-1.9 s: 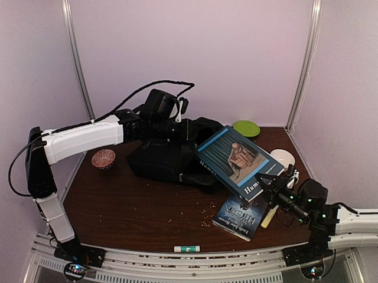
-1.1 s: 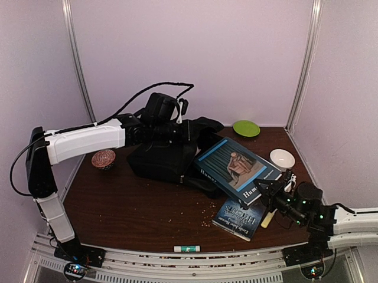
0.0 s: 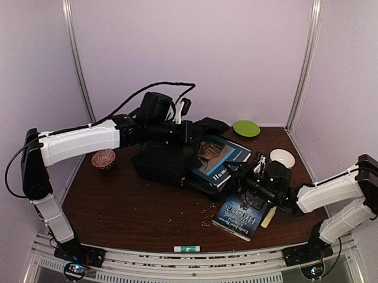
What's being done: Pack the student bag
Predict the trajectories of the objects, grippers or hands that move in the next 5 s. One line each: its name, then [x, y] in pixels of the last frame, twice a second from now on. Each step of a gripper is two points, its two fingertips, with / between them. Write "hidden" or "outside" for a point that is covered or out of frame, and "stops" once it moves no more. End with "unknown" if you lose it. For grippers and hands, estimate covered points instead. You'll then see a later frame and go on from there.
black backpack: [180, 157] [182, 160] [184, 160] [184, 160] [180, 157] [177, 156] [172, 157] [165, 159] stops
teal Humor book: [211, 157] [195, 156] [181, 155] hidden [172, 154] [170, 154] [164, 152] [157, 150] hidden hidden hidden
left gripper: [207, 131]/[207, 135] [206, 135]/[206, 139] [209, 135]/[209, 140] [210, 136]/[210, 140] [199, 128]/[199, 132] [191, 126]/[191, 130] [184, 134]/[183, 138] [176, 147]/[175, 151] [192, 175]/[190, 179] [217, 217]/[212, 220] [220, 224]/[212, 229]
right gripper: [223, 163]/[226, 172] [208, 160]/[210, 168] [195, 158]/[197, 165] [190, 156]/[192, 164] [192, 151]/[192, 163] [192, 145]/[195, 158] [214, 157]/[218, 168] [246, 176]/[249, 185] [257, 178]/[259, 187] [260, 181]/[259, 190] [258, 184]/[258, 193]

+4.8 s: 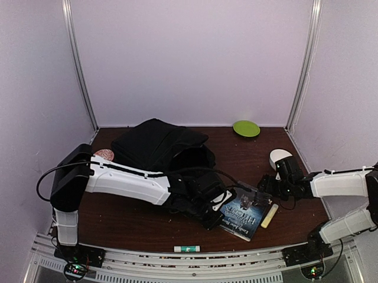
blue Wuthering Heights book: [242, 210] [242, 210] [238, 202] [234, 197] [232, 197] [228, 197] [224, 197] [225, 200] [226, 202] [226, 202] [226, 205]
left gripper: [220, 224]/[212, 229] [221, 225]/[212, 230] [213, 208]/[207, 214] [206, 196]/[201, 201] [205, 196]/[199, 201] [209, 195]/[202, 201] [216, 194]/[208, 202] [224, 198]/[213, 206] [210, 209]/[201, 216] [210, 214]/[202, 221] [212, 212]/[204, 220]
right gripper: [259, 183]/[258, 192] [257, 185]/[259, 194] [255, 191]/[260, 199] [251, 194]/[258, 202] [247, 192]/[255, 200] [248, 192]/[255, 199] [249, 192]/[255, 198] [249, 188]/[255, 195] [240, 179]/[245, 186] [235, 184]/[240, 191] [236, 200]/[244, 208]

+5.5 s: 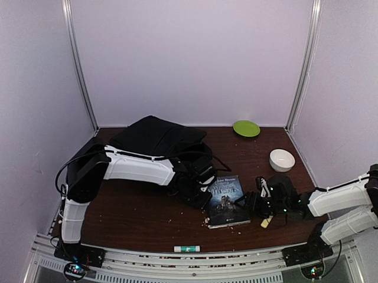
blue Wuthering Heights book: [226, 201] [225, 203] [228, 202] [230, 201] [231, 201] [229, 196] [225, 192] [224, 196] [222, 194] [221, 191] [222, 189]
left gripper: [210, 203]/[204, 209] [207, 196]/[201, 202] [215, 194]/[207, 205] [221, 197]/[212, 208] [218, 197]/[211, 207] [211, 191]/[206, 199] [207, 187]/[202, 196] [206, 187]/[200, 195] [206, 188]/[201, 196] [211, 195]/[206, 202] [217, 203]/[212, 211]
right gripper: [234, 202]/[244, 210] [230, 210]/[239, 218] [235, 206]/[244, 214] [238, 203]/[246, 211] [239, 200]/[247, 209] [238, 193]/[246, 204] [236, 192]/[244, 203] [230, 201]/[238, 211] [226, 198]/[231, 207] [224, 189]/[229, 196] [223, 179]/[229, 184]

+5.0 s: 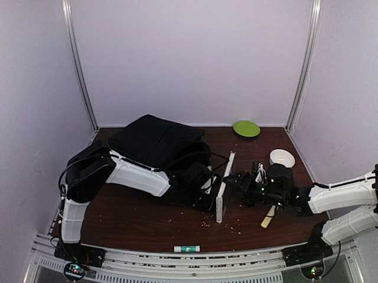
blue Wuthering Heights book: [222, 189] [235, 191] [237, 196] [237, 184] [229, 189] [221, 196] [216, 191] [211, 177] [211, 163] [212, 155] [214, 150]
left gripper: [217, 204]/[213, 212] [223, 205]/[218, 212] [219, 203]/[213, 210] [208, 162]/[203, 168] [207, 170]/[202, 174] [208, 186]/[205, 188] [203, 182]/[201, 184] [195, 168]/[193, 171] [191, 154]/[190, 157] [190, 147]/[189, 150] [191, 141]/[190, 145]
right gripper: [223, 179]/[229, 183] [226, 186]/[237, 192] [237, 200]/[244, 207] [243, 192]/[247, 198] [241, 198]/[245, 204] [238, 206]/[243, 210] [243, 184]/[248, 194] [256, 161]/[260, 169] [258, 159]/[261, 164] [250, 169]/[254, 173] [243, 170]/[247, 174]

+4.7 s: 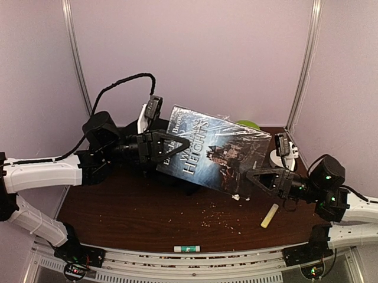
black backpack: [161, 153] [161, 153] [161, 153] [161, 153] [162, 152] [164, 152] [167, 153] [170, 153] [175, 156] [178, 158] [182, 160]
teal Humor book: hidden hidden hidden hidden hidden [158, 145] [160, 147] [162, 148] [166, 152] [169, 154] [173, 157]
blue Wuthering Heights book: [213, 152] [214, 149] [245, 159] [248, 173] [236, 172] [217, 168] [205, 158] [201, 153] [192, 149] [185, 150] [178, 151]
left gripper: [190, 143]/[188, 147] [192, 139]/[191, 143] [171, 126]/[168, 132] [189, 162]/[182, 168] [182, 153]/[176, 159] [174, 142]/[170, 146] [175, 147]/[171, 151] [176, 146]/[173, 149] [178, 143]/[174, 147] [186, 142]/[183, 146] [194, 140]/[192, 144]
right gripper: [246, 173]/[250, 177] [241, 167]/[245, 172] [257, 171]/[260, 176] [257, 182]/[260, 187] [246, 180]/[248, 185] [229, 175]/[232, 181] [217, 165]/[219, 172] [211, 160]/[213, 167] [203, 155]/[205, 162] [198, 154]/[200, 162] [193, 153]/[195, 162]

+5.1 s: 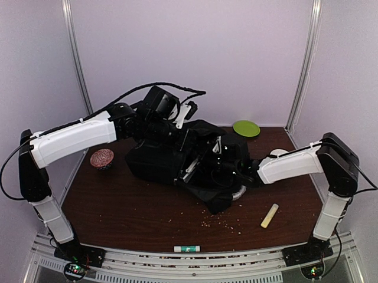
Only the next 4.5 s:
yellow highlighter: [269, 216] [269, 216] [269, 216] [269, 216] [269, 216] [269, 216] [266, 216] [251, 206] [226, 185] [211, 173]
left gripper: [197, 140]/[195, 144] [197, 140]/[196, 144] [196, 140]/[194, 144] [194, 142]/[192, 146] [190, 147]/[189, 151] [193, 152]/[191, 157] stops
right gripper: [192, 153]/[194, 162] [200, 151]/[199, 162] [196, 153]/[197, 161] [216, 163]/[217, 171] [267, 195]/[271, 203] [267, 208]/[276, 214] [263, 211]/[271, 215] [249, 201]/[255, 203] [224, 179]/[229, 182] [209, 166]/[214, 169]

